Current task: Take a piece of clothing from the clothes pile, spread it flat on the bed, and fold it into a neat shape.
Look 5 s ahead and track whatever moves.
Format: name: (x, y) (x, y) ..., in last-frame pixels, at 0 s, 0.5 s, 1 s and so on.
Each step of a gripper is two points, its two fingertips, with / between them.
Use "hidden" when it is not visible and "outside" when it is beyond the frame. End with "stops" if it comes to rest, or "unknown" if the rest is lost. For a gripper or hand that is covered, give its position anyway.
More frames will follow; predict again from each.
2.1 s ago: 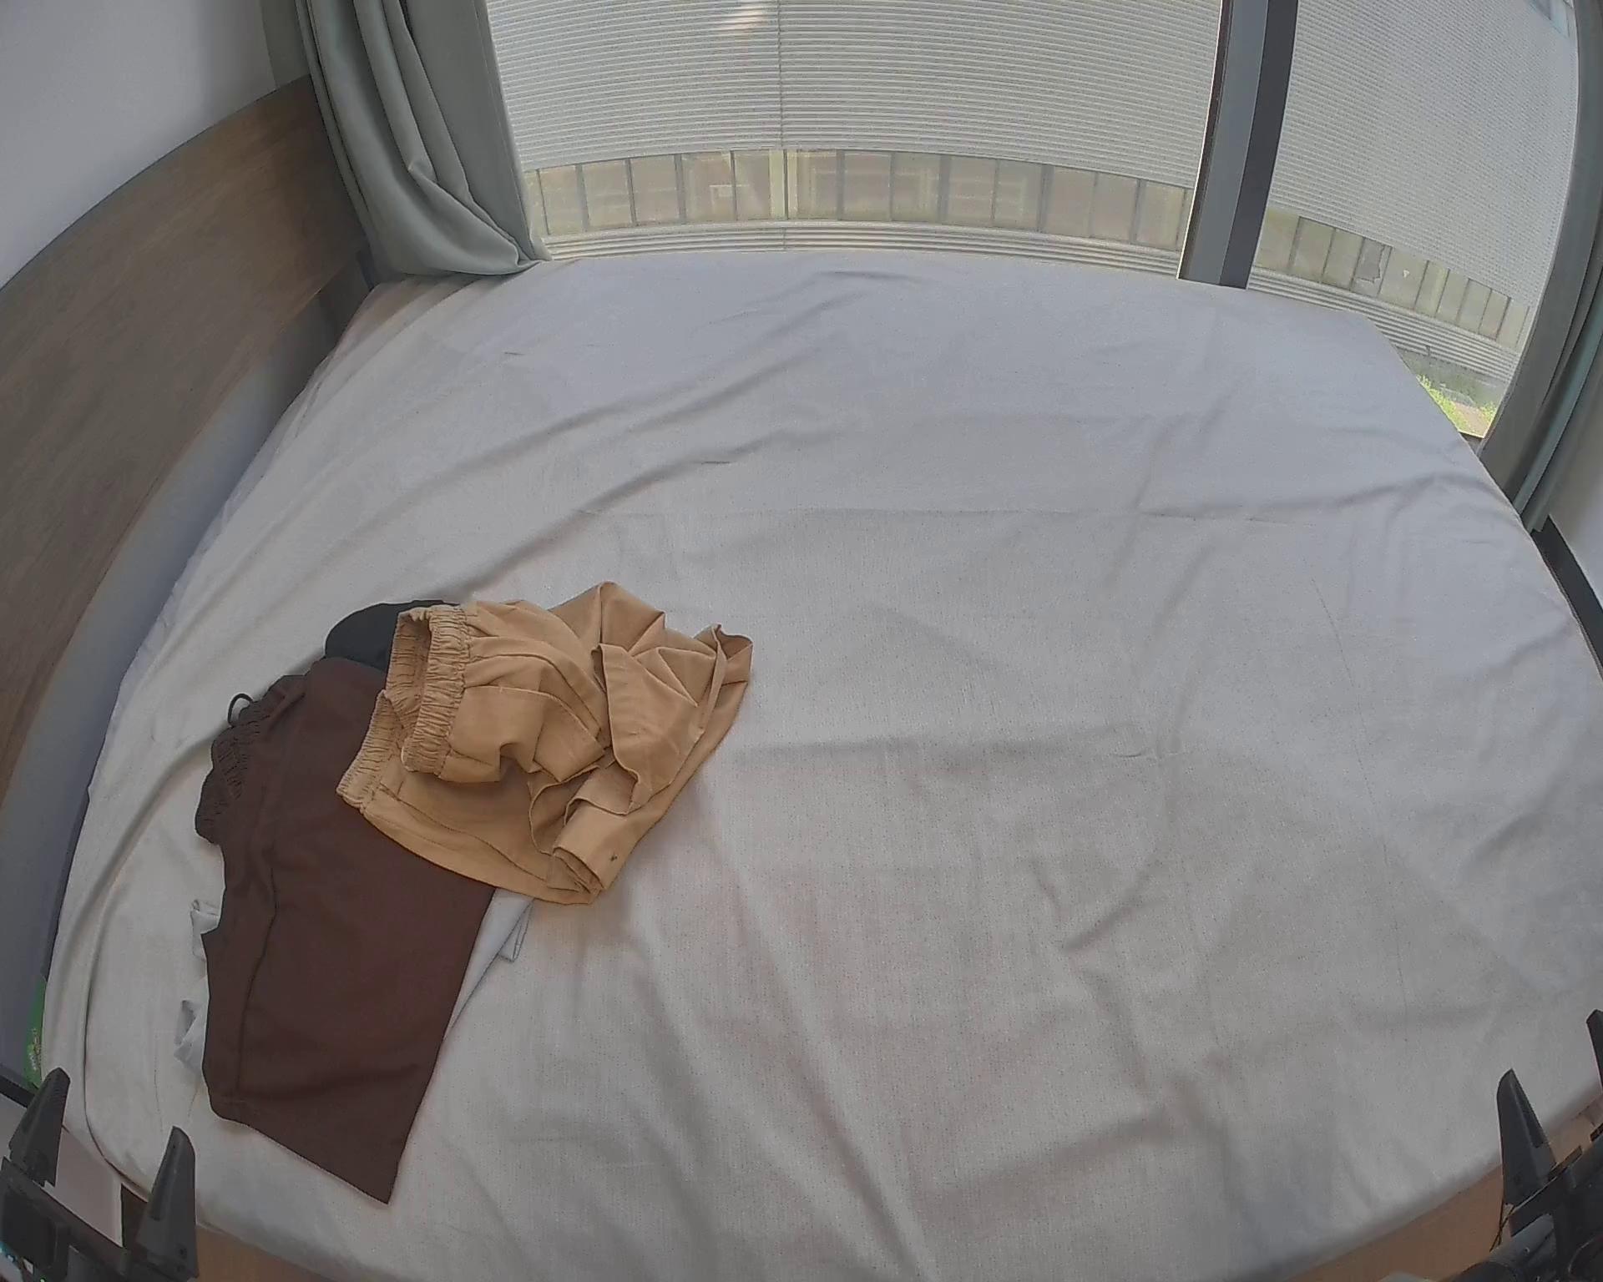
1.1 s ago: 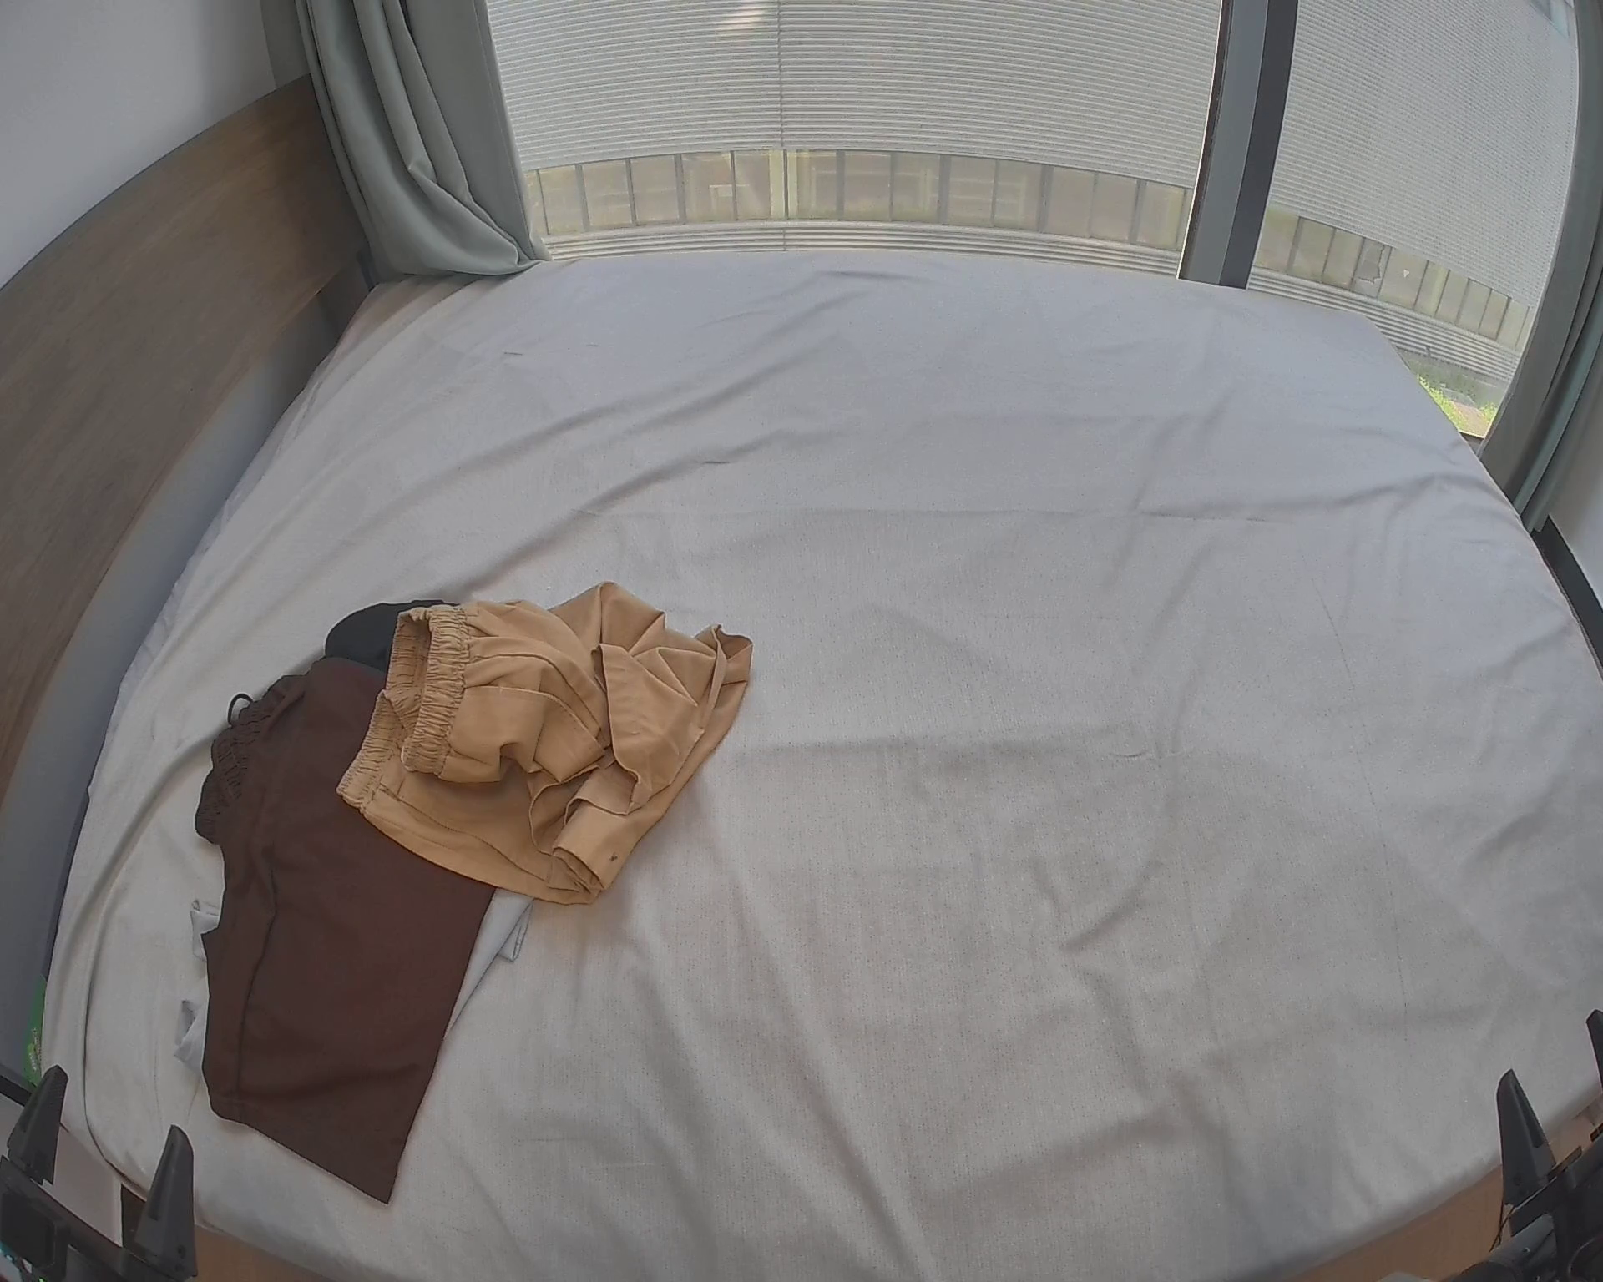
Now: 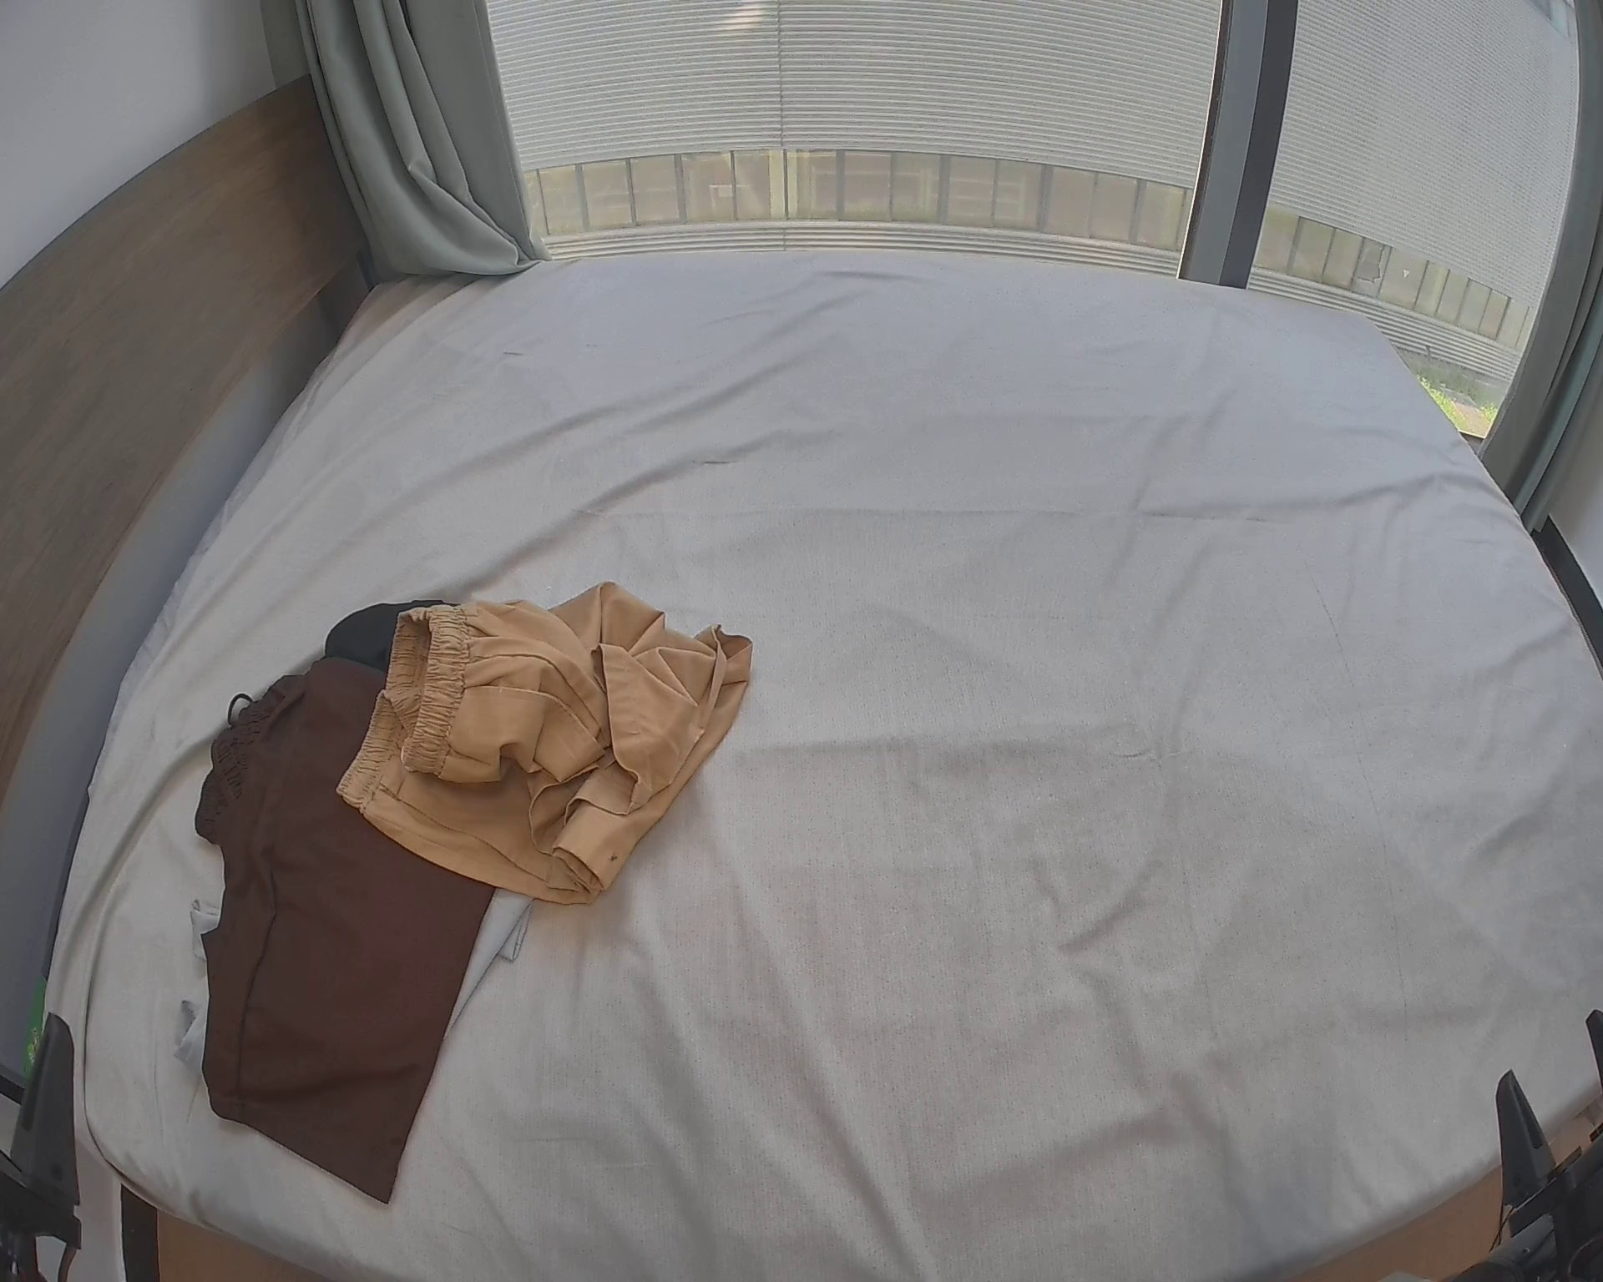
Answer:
robot's left gripper: outside/(60, 1019) (31, 936)/(122, 989) (106, 896)/(189, 922) (190, 835)/(273, 842) (244, 762)/(324, 753) (295, 746)/(378, 729) (343, 709)/(425, 688) (388, 683)/(466, 660) (418, 677)/(490, 656) (431, 675)/(499, 655) (462, 696)/(524, 679)

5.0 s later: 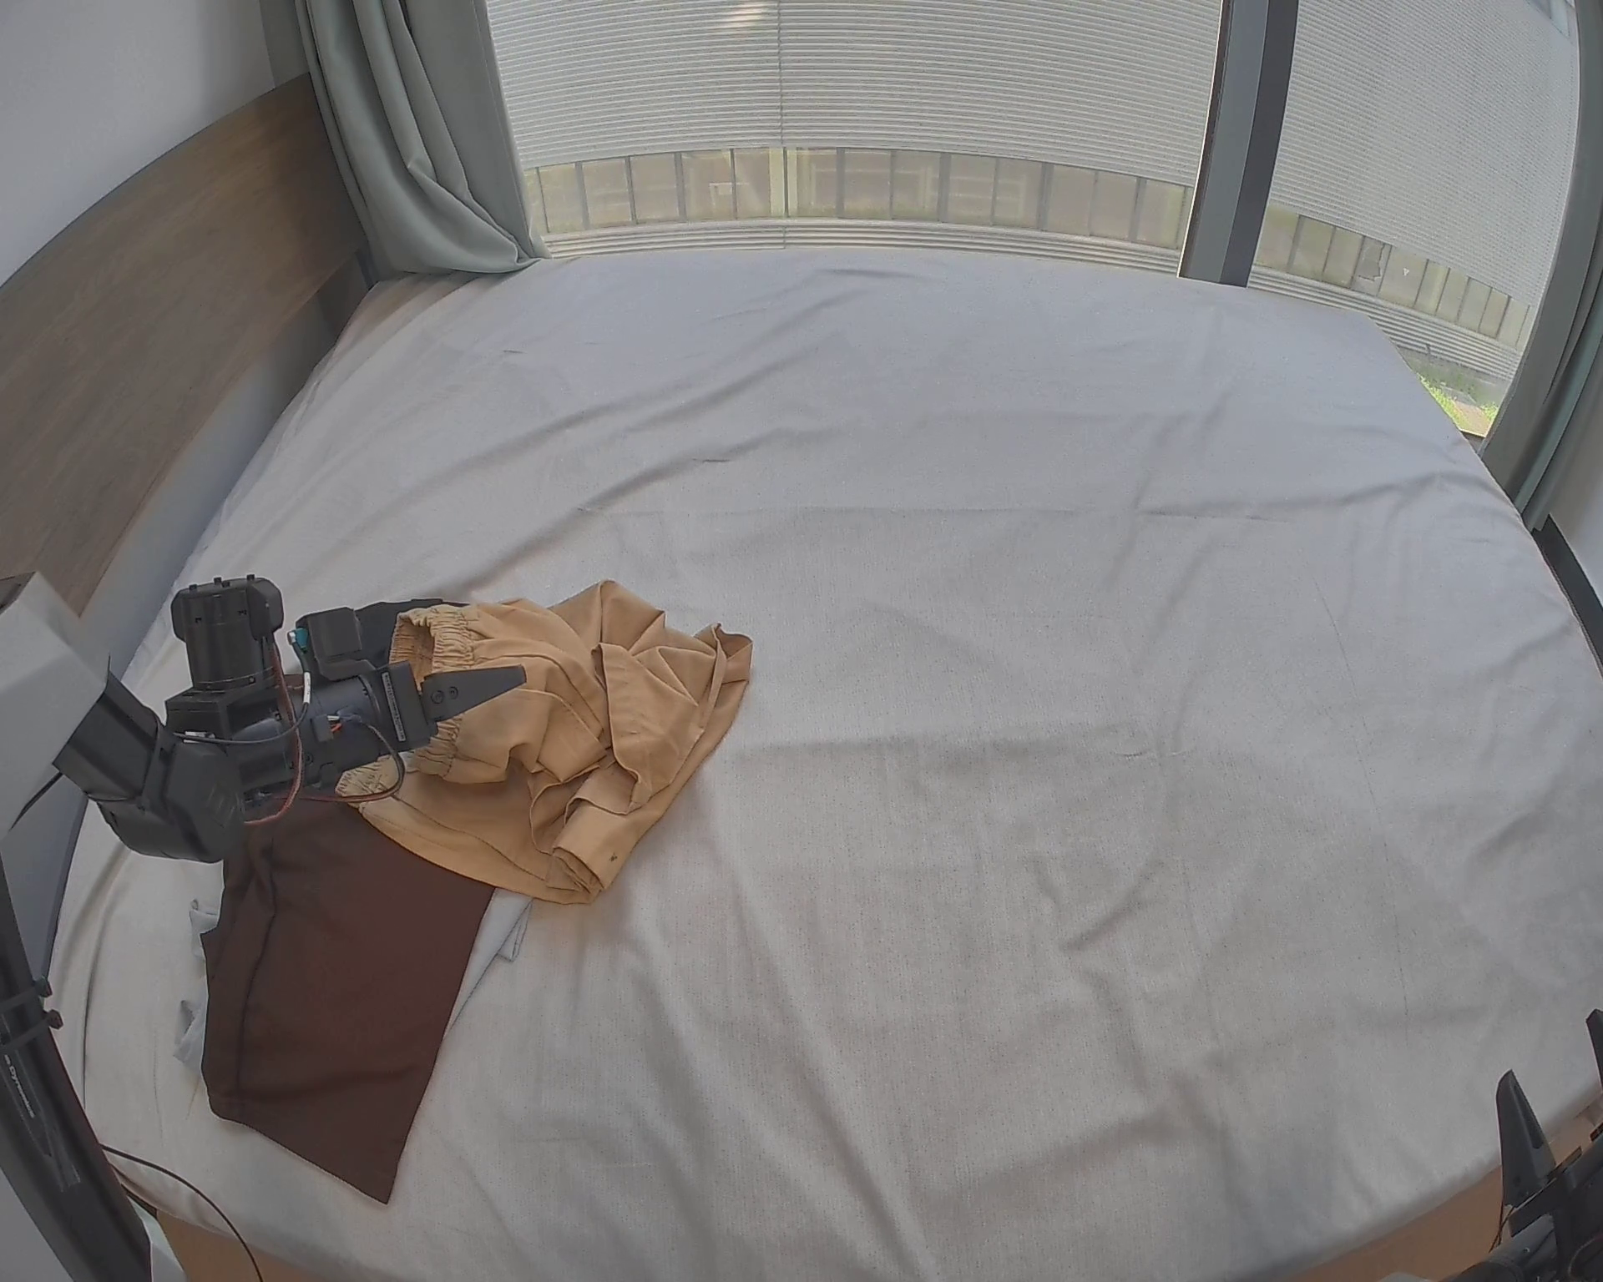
tan drawstring shorts: (544, 739) (544, 739) (545, 739) (548, 737) (551, 736) (554, 735) (558, 734) (579, 741) (607, 752) (657, 771) (748, 814)
robot's left gripper: (462, 696)/(524, 679) (485, 687)/(546, 669) (500, 680)/(531, 669) (502, 691)/(505, 689) (467, 661)/(471, 659) (454, 671)/(458, 669) (466, 657)/(470, 655) (511, 646)/(516, 644) (562, 659)/(568, 656) (658, 664)/(664, 660) (798, 719)/(805, 715)

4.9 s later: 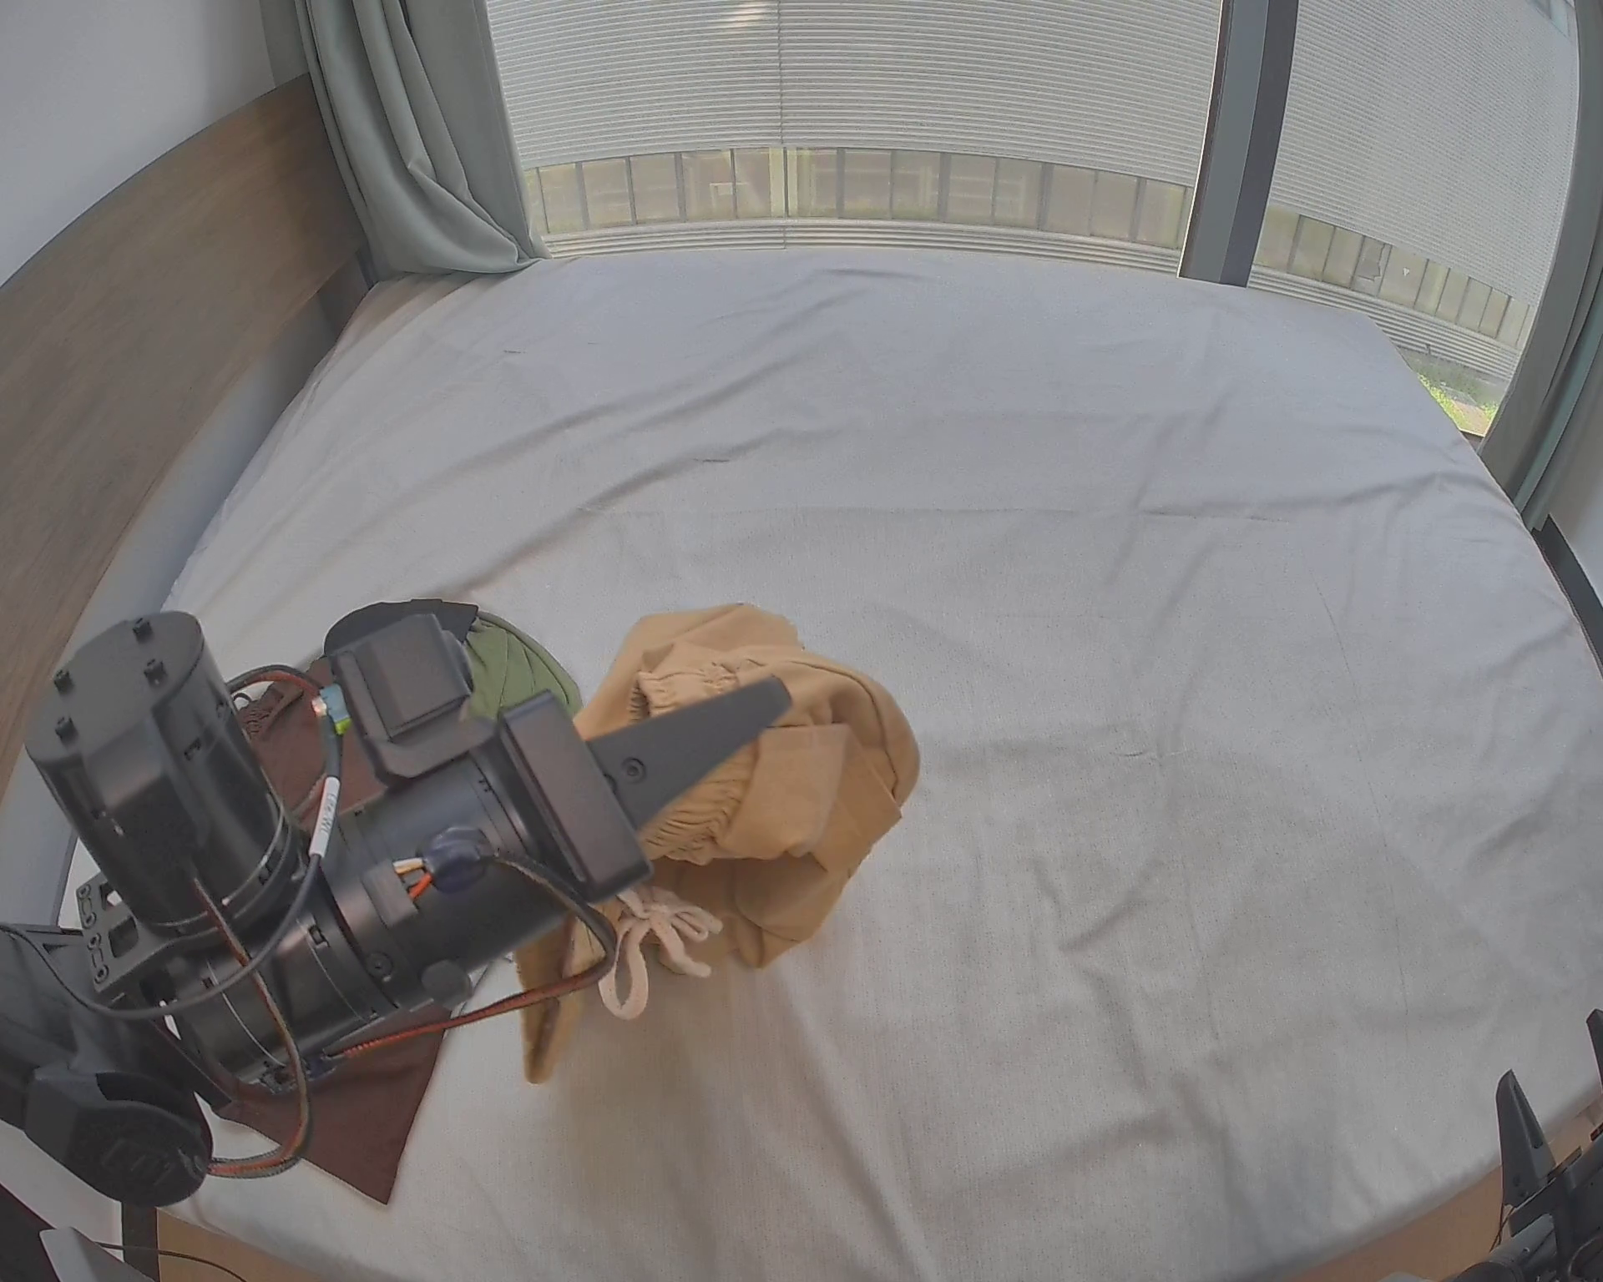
tan drawstring shorts: (721, 801) (852, 865) (964, 919) (1157, 914) (1079, 859) (872, 919) (862, 922) (844, 914) (839, 921) stops
robot's left gripper: (772, 705)/(779, 700) (979, 791)/(988, 789) (1198, 819)/(1208, 817) (1396, 484)/(1407, 474) (1176, 492)/(1185, 482) (838, 757)/(844, 755) (722, 762)/(726, 759) (615, 729)/(619, 725) (574, 743)/(578, 740) (557, 776)/(561, 772) (557, 785)/(562, 782)

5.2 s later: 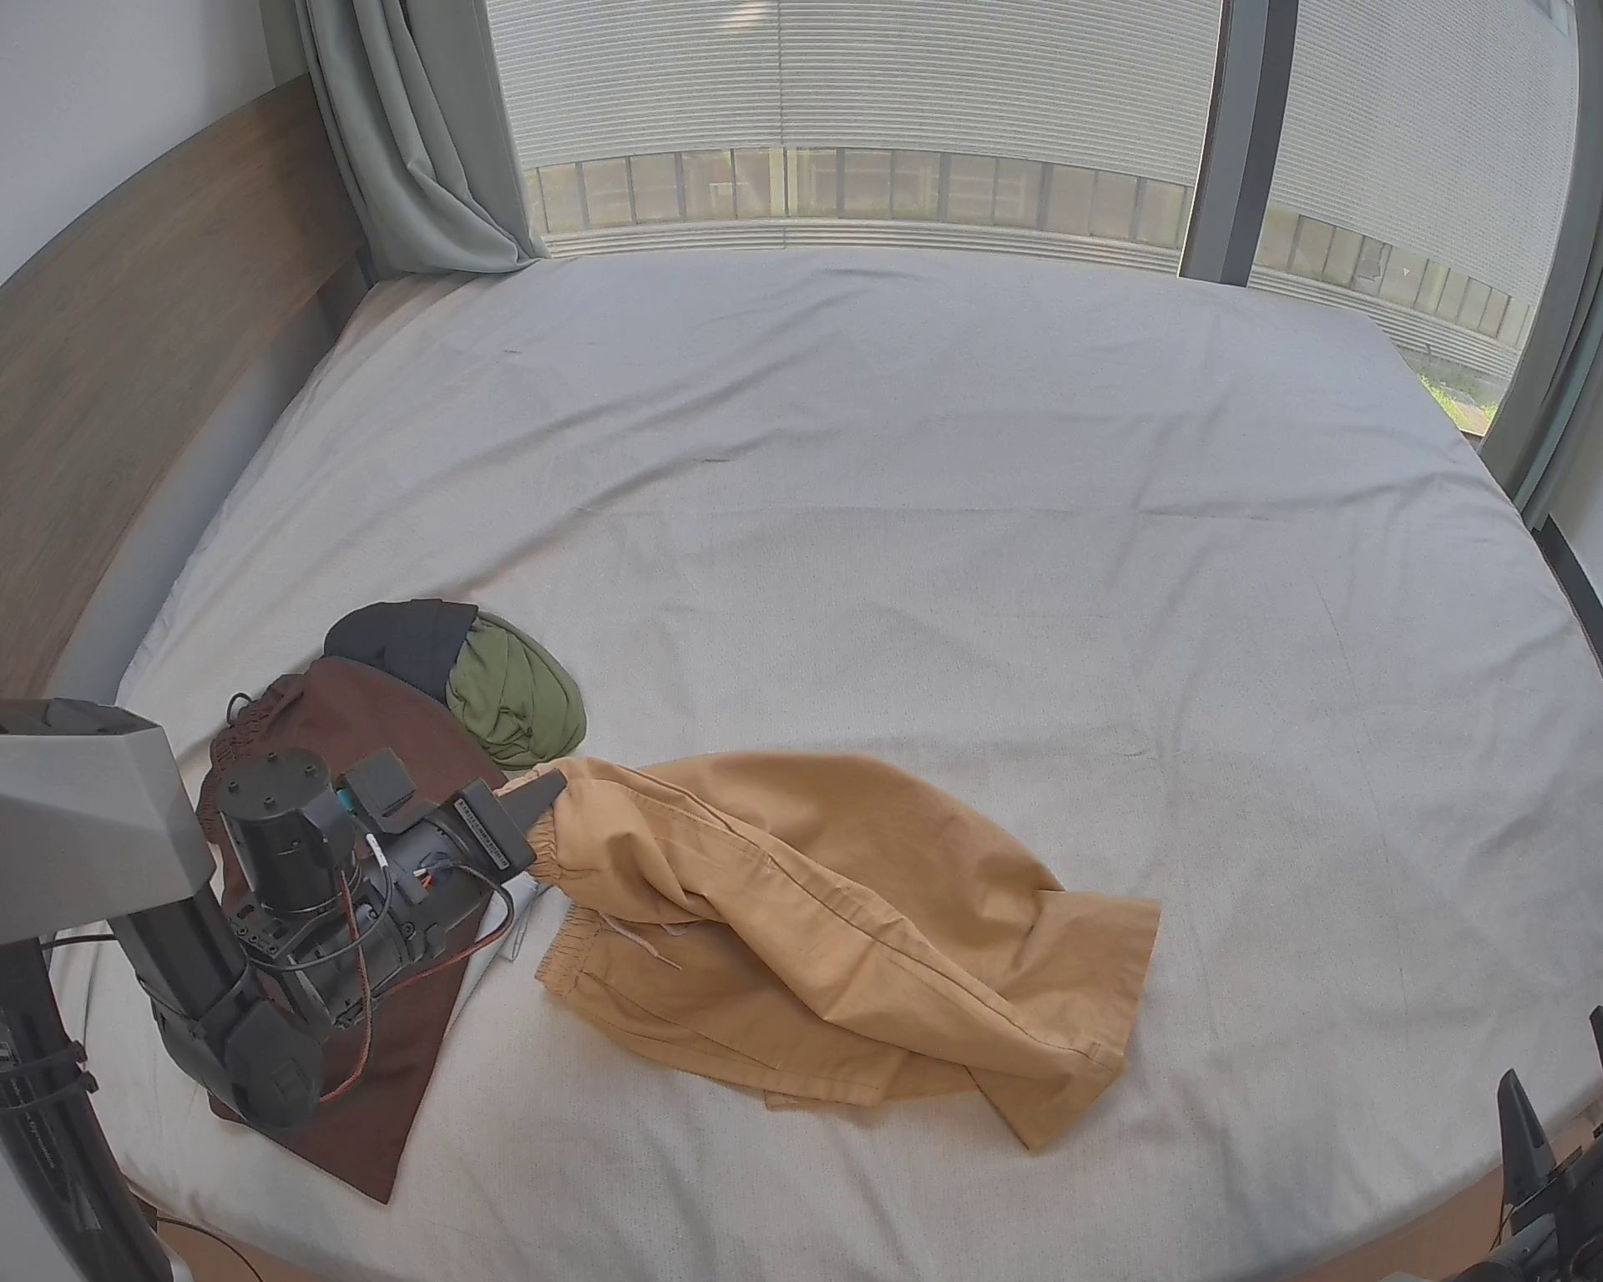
robot's right gripper: (1510, 1072)/(1596, 1010) (1566, 1000)/outside (1538, 947)/(1594, 905) (1455, 969)/(1509, 923) (1394, 964)/(1446, 911) (1306, 915)/(1367, 869) (1229, 945)/(1291, 920) (1171, 977)/(1237, 959) (1129, 1020)/(1198, 1006) (1093, 1048)/(1166, 1039) (1068, 1046)/(1141, 1036)

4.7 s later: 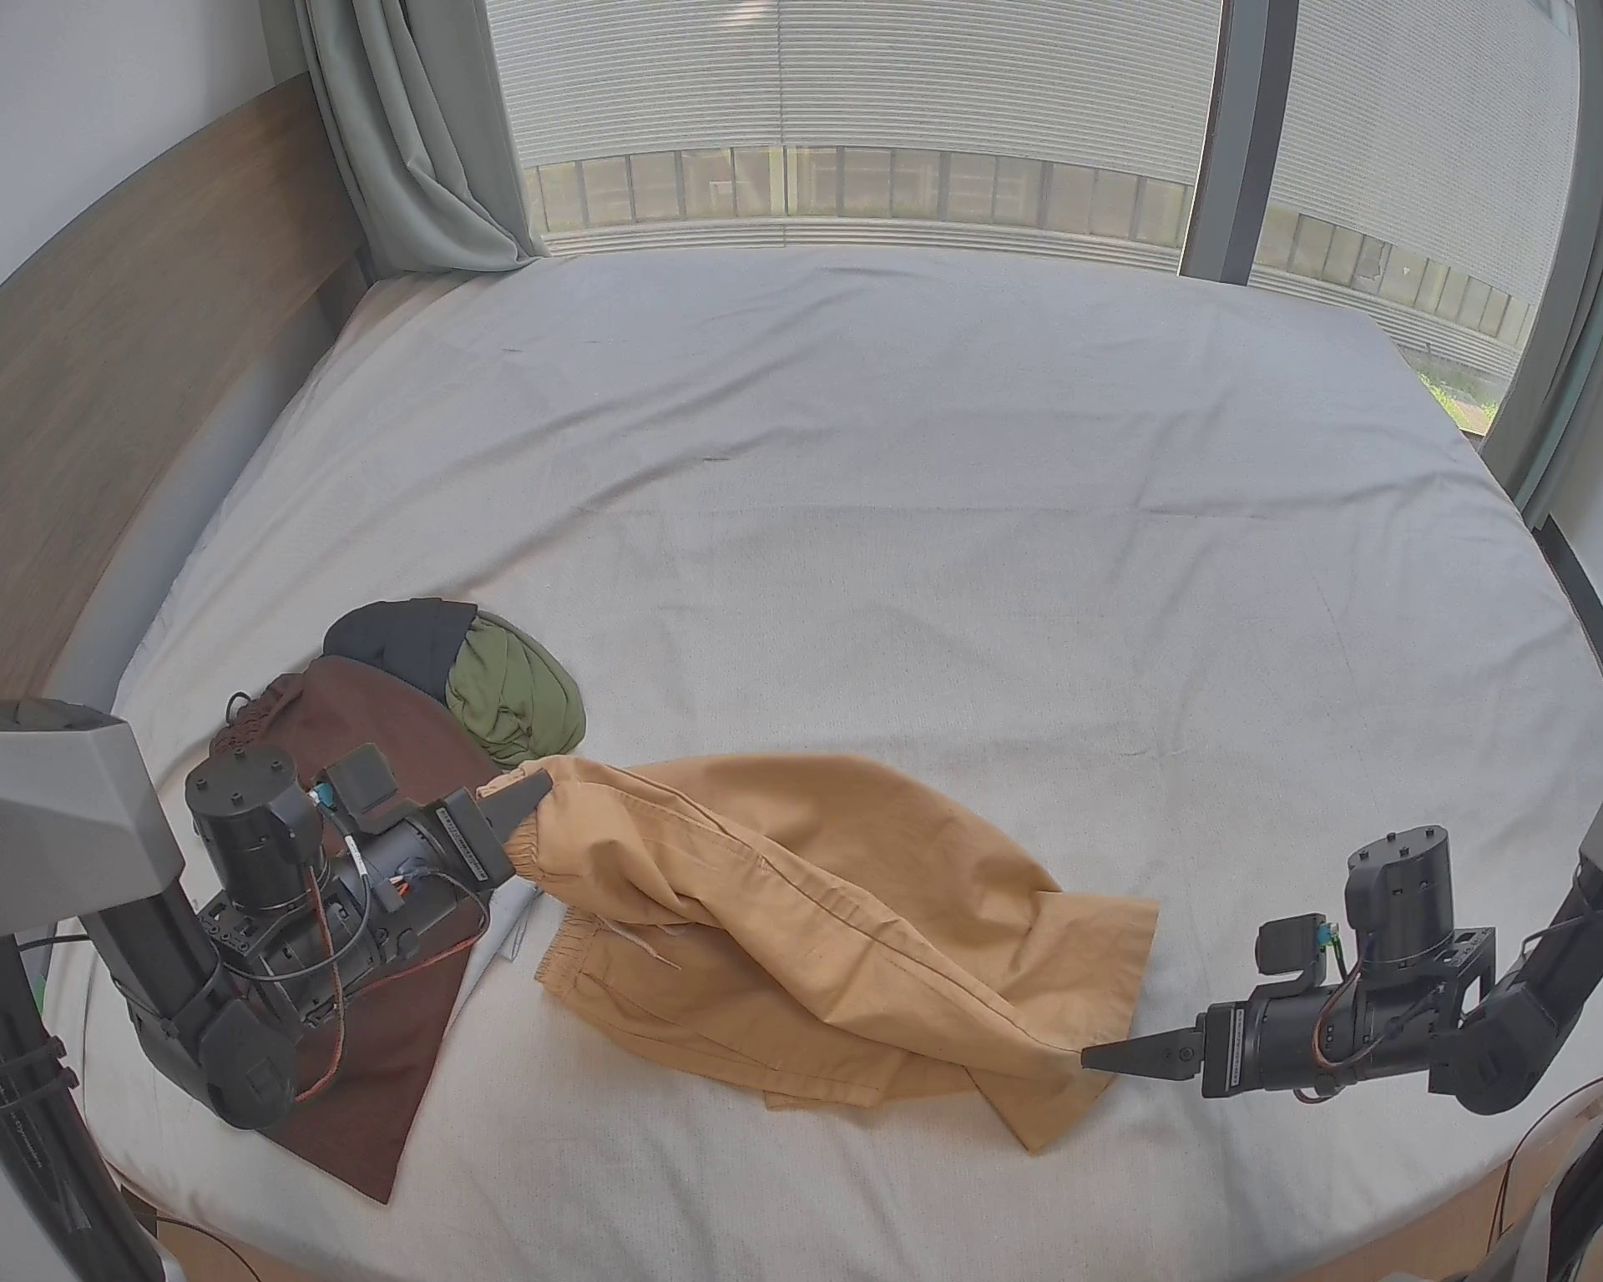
tan drawstring shorts: (837, 932) (837, 932) (837, 932) (835, 932) (831, 929) (822, 924) (811, 920) stops
robot's left gripper: (542, 785)/(547, 783) (541, 784)/(546, 782) (541, 783)/(546, 781) (539, 781)/(544, 779) (540, 777)/(544, 775) (529, 767)/(534, 765) (511, 755)/(516, 753) (511, 755)/(516, 752) (513, 756)/(517, 754) (513, 755)/(518, 753) (513, 732)/(517, 729)
robot's right gripper: (1085, 1052)/(1158, 1043) (1055, 1048)/(1127, 1041) (1027, 1060)/(1098, 1052) (1020, 1080)/(1088, 1060) (1041, 1073)/(1065, 1065) (1102, 934)/(1105, 934) (1141, 877)/(1143, 878) (1066, 930)/(1111, 934) (1023, 919)/(1080, 922) (986, 911)/(1050, 914) (1030, 893)/(1033, 893)

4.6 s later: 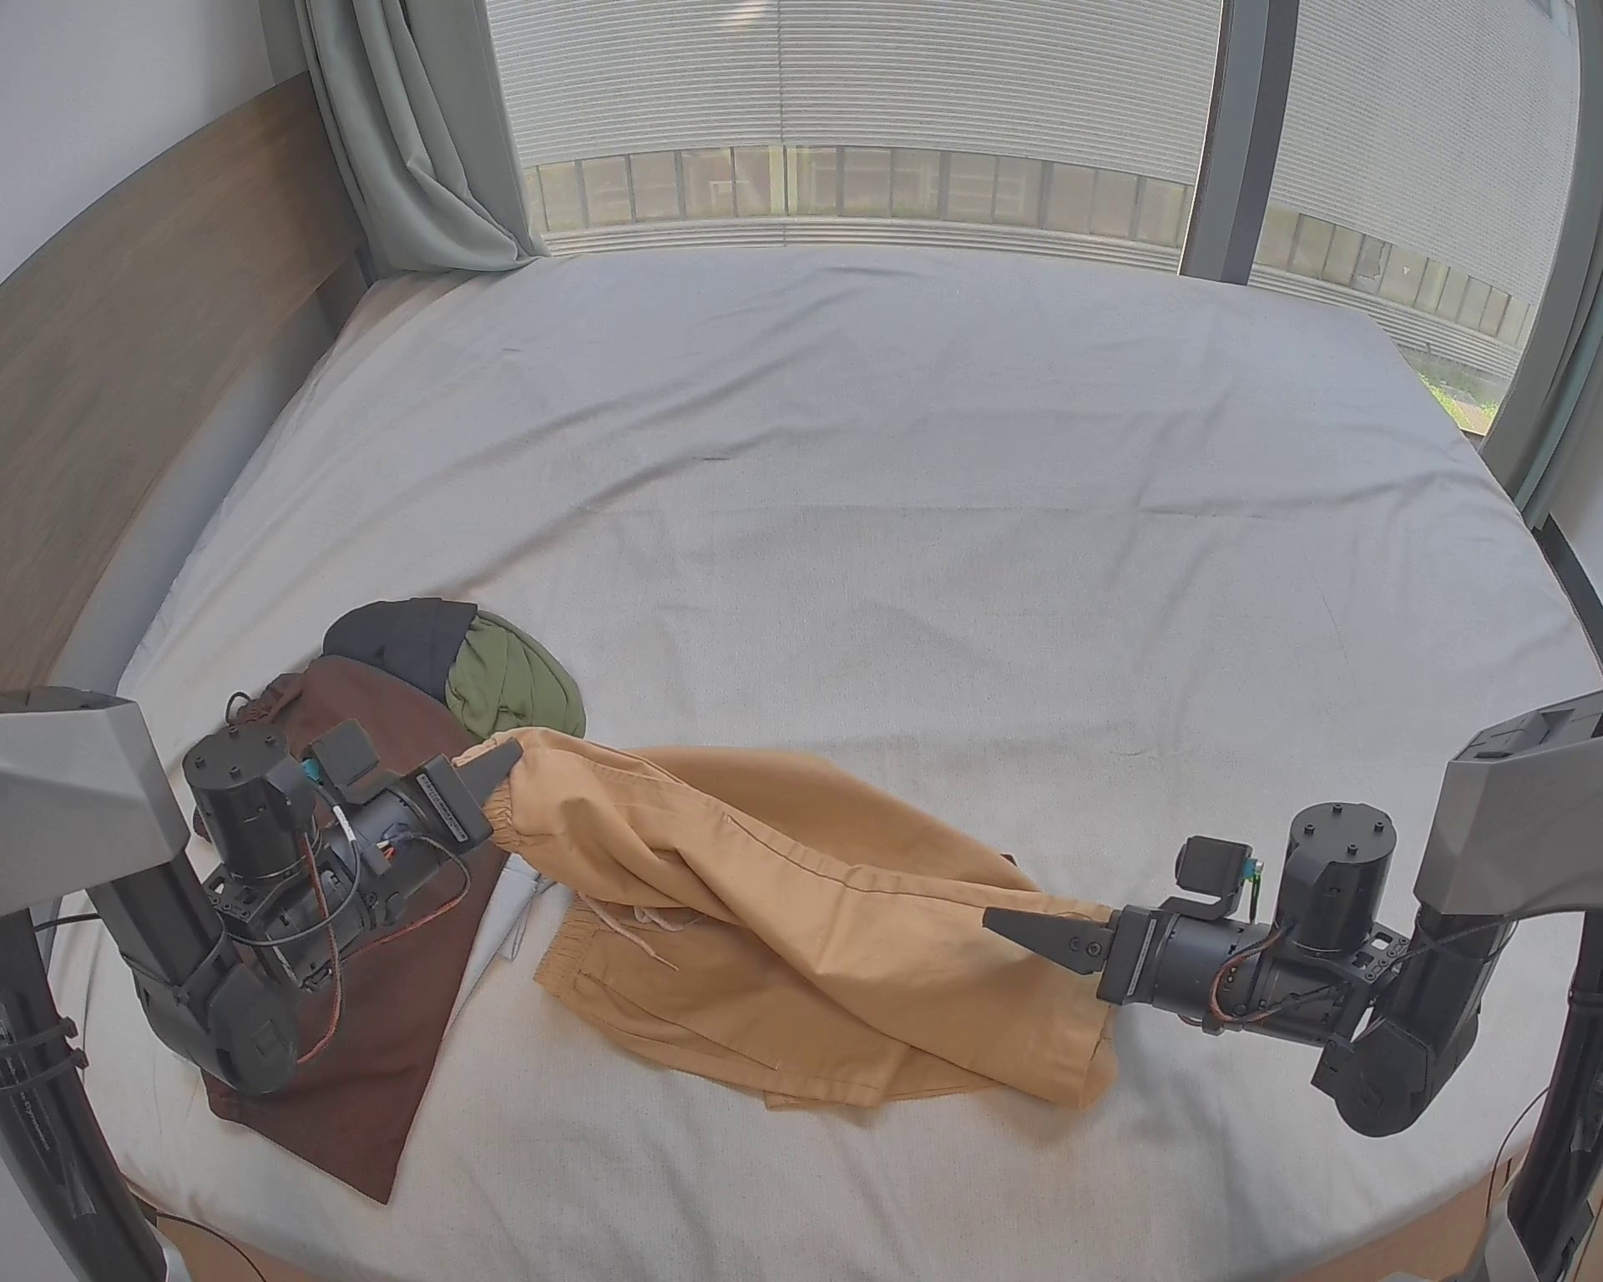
tan drawstring shorts: (801, 919) (809, 908) (817, 897) (824, 886) (817, 875) (815, 865) (820, 855) (825, 841) stops
robot's left gripper: (513, 754)/(517, 752) (512, 724)/(516, 721) (516, 728)/(520, 726) (486, 732)/(490, 731) (431, 724)/(435, 723) (439, 728)/(443, 728) (456, 719)/(460, 718) (449, 698)/(453, 697) stops
robot's right gripper: (989, 910)/(1049, 913) (1036, 876)/(1039, 876) (1071, 786)/(1073, 786) (1100, 740)/(1102, 741) (1108, 720)/(1110, 721) (1124, 704)/(1126, 705) (1136, 690)/(1138, 691) (1170, 666)/(1172, 667) (1187, 660)/(1189, 661) (1193, 655)/(1196, 657) (1185, 635)/(1187, 636)

